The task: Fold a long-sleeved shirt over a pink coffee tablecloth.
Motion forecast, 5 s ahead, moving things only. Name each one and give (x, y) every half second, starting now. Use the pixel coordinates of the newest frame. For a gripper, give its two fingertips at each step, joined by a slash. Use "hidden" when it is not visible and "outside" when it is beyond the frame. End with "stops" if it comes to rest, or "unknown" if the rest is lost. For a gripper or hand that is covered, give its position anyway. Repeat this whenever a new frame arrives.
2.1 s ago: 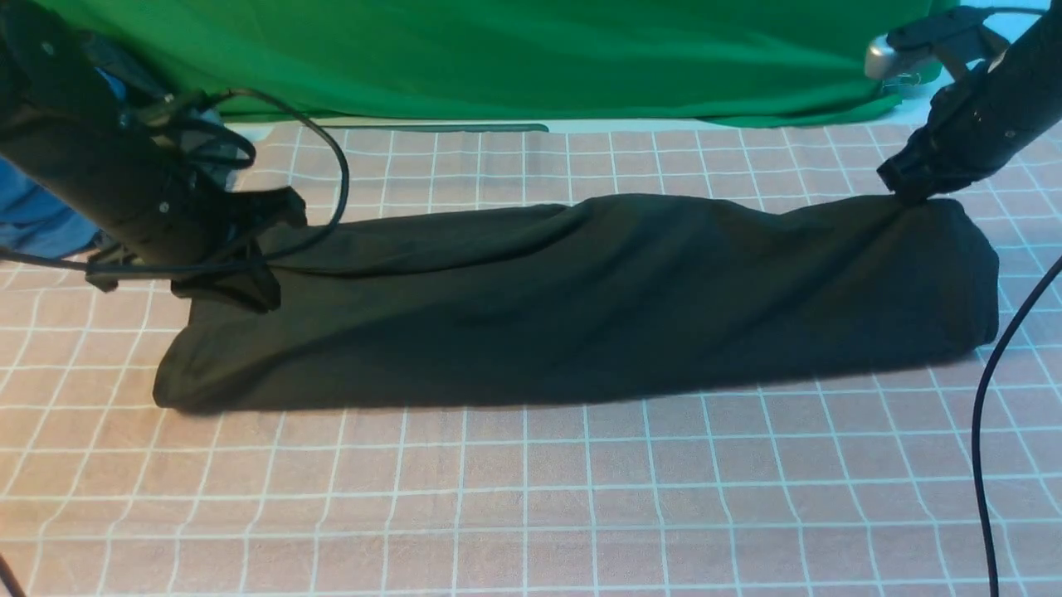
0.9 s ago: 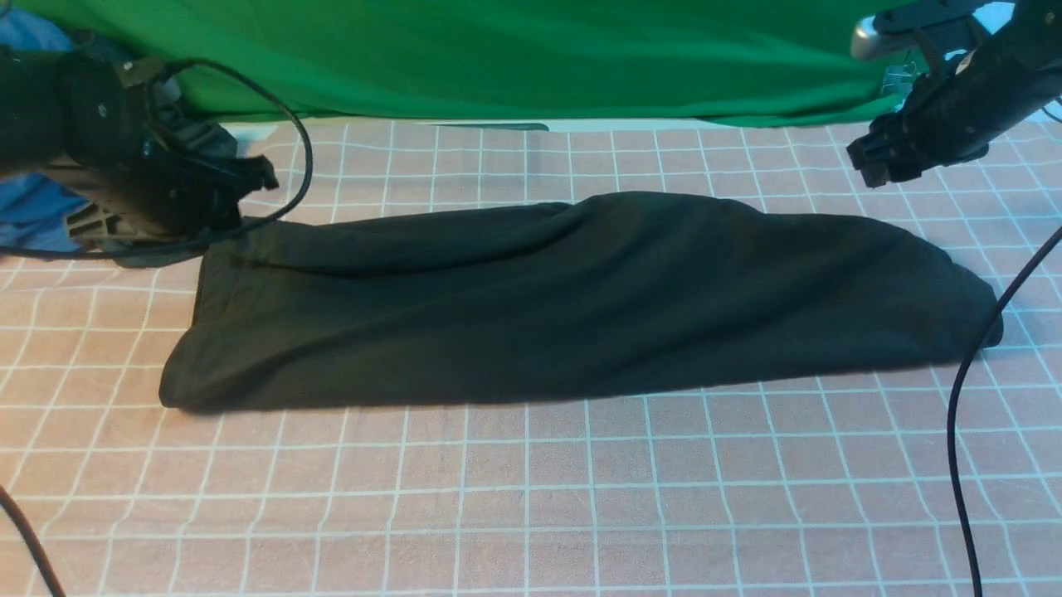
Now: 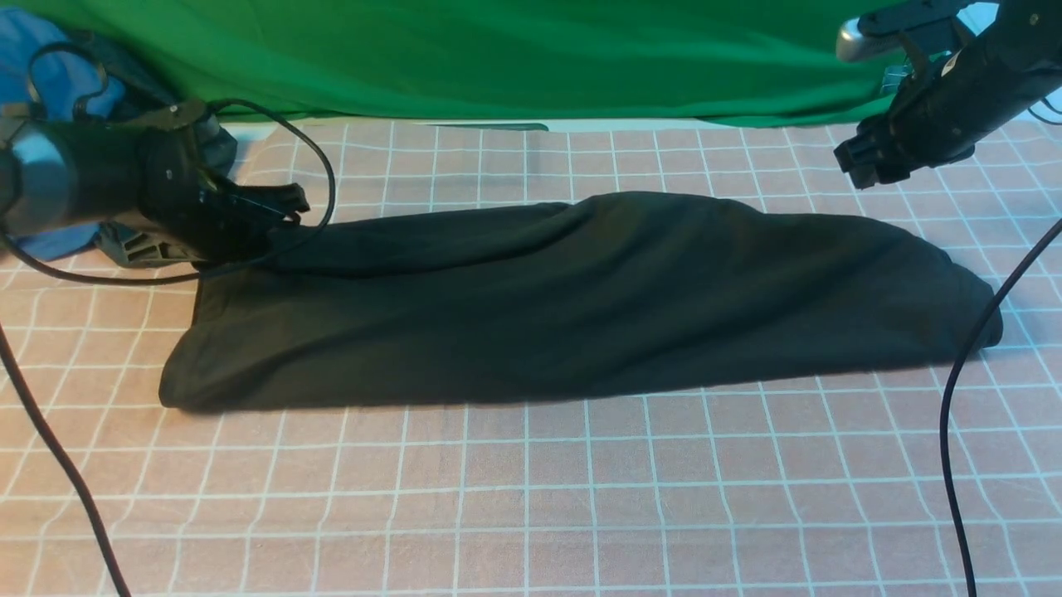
robot's left gripper: (247, 245)/(267, 239) (200, 182)/(203, 181) (166, 160)/(170, 159) (173, 185)/(178, 183) (128, 203)/(183, 190) (164, 334)/(210, 325) (172, 353)/(229, 344) (176, 377)/(178, 377) (188, 306)/(217, 300) (188, 315)/(249, 305) (185, 298)/(241, 294)

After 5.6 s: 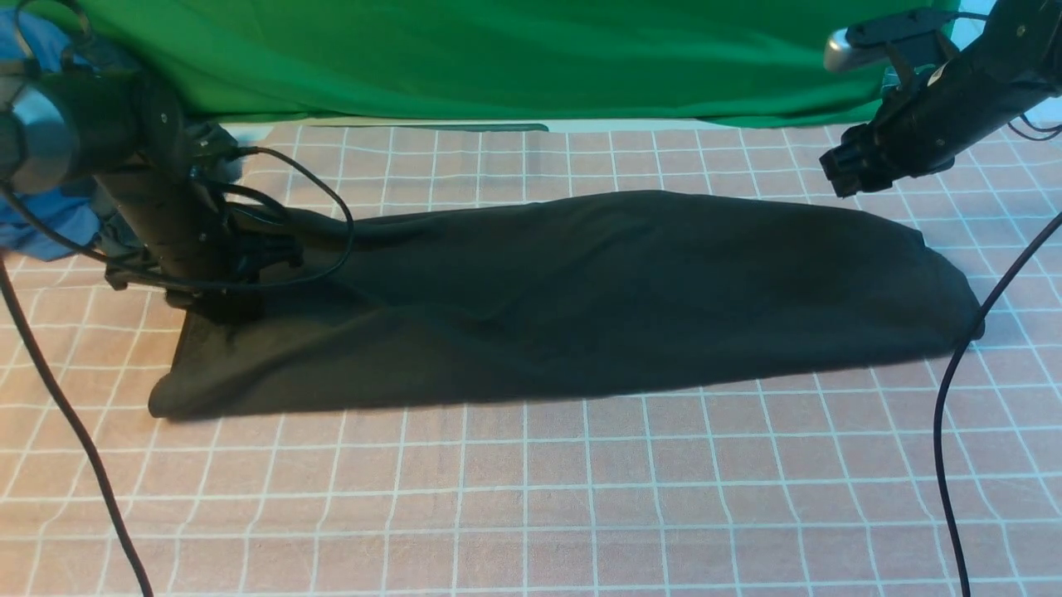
dark long-sleeved shirt: (571, 303) (561, 307) (524, 310) (513, 318) (501, 325) (494, 330) (494, 330) (508, 329) (575, 328) (621, 324) (555, 321)
robot's left gripper: (232, 322)/(254, 320) (182, 318)/(188, 318) (138, 316)/(148, 316) (277, 248)/(295, 244) (321, 376)/(323, 375) (213, 343)/(215, 343) (225, 357)/(227, 356) (197, 459)/(199, 458) (181, 451)/(183, 450) (181, 449)/(183, 448) (180, 441)/(182, 440)
robot's right gripper: (837, 181)/(875, 171) (837, 180)/(875, 170) (837, 190)/(875, 180) (765, 193)/(774, 190) (815, 256)/(819, 255) (922, 225)/(928, 223) (852, 272)/(929, 265) (818, 329)/(858, 322) (968, 317)/(981, 315) (1005, 181)/(1019, 178) (732, 101)/(746, 98)

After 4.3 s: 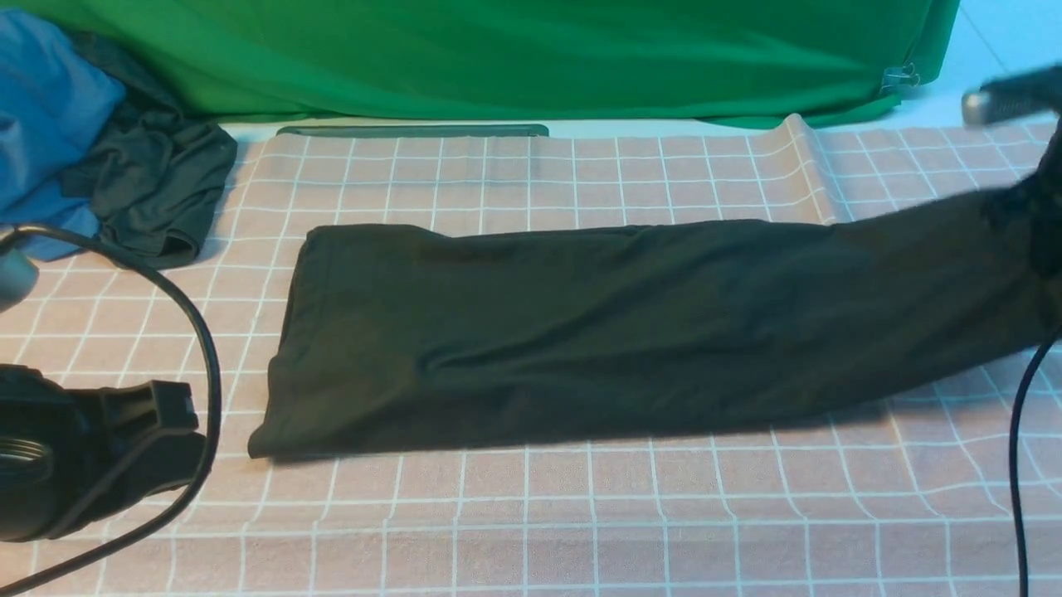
dark long-sleeved shirt: (647, 328) (581, 317) (516, 327) (484, 334) (469, 339) (465, 339) stops
robot's left gripper: (182, 456)/(184, 455) (180, 442)/(182, 441) (179, 434)/(182, 433) (179, 427)/(181, 427) (179, 427)/(181, 426) (208, 410)/(210, 409) (412, 313)/(414, 312) (359, 453)/(361, 453) (336, 364)/(337, 364) (338, 390)/(339, 389) (241, 402)/(243, 401)
robot's right gripper: (1045, 262)/(1059, 258) (845, 95)/(858, 92) (604, 122)/(618, 121) (399, 188)/(414, 187) (306, 270)/(332, 269) (368, 208)/(414, 201) (595, 249)/(600, 248) (605, 371)/(609, 369) (624, 379)/(628, 377) stops

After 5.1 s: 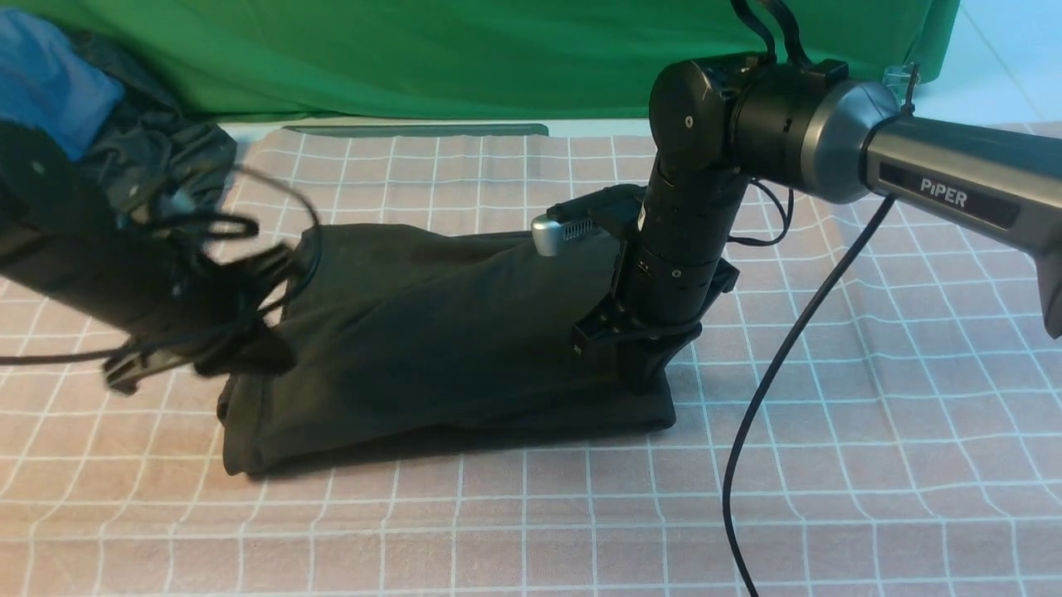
robot's left gripper: (281, 359)/(283, 358) (412, 373)/(413, 372) (380, 326)/(381, 325) (395, 412)/(396, 411) (317, 374)/(319, 374) (133, 214)/(135, 213) outside outside outside outside outside
robot's right gripper: (621, 379)/(626, 376) (620, 379)/(627, 376) (606, 369)/(615, 365) (605, 399)/(609, 397) (646, 373)/(649, 371) (769, 98)/(774, 96) outside outside outside outside outside

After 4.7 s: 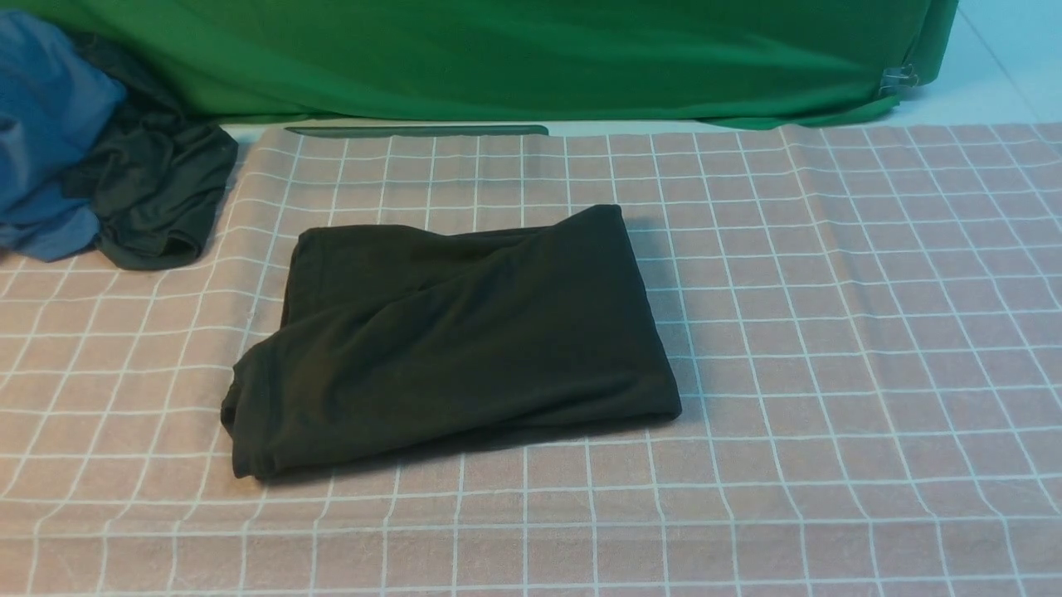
robot's left gripper: outside (32, 490)/(34, 490) (49, 515)/(51, 515) stops

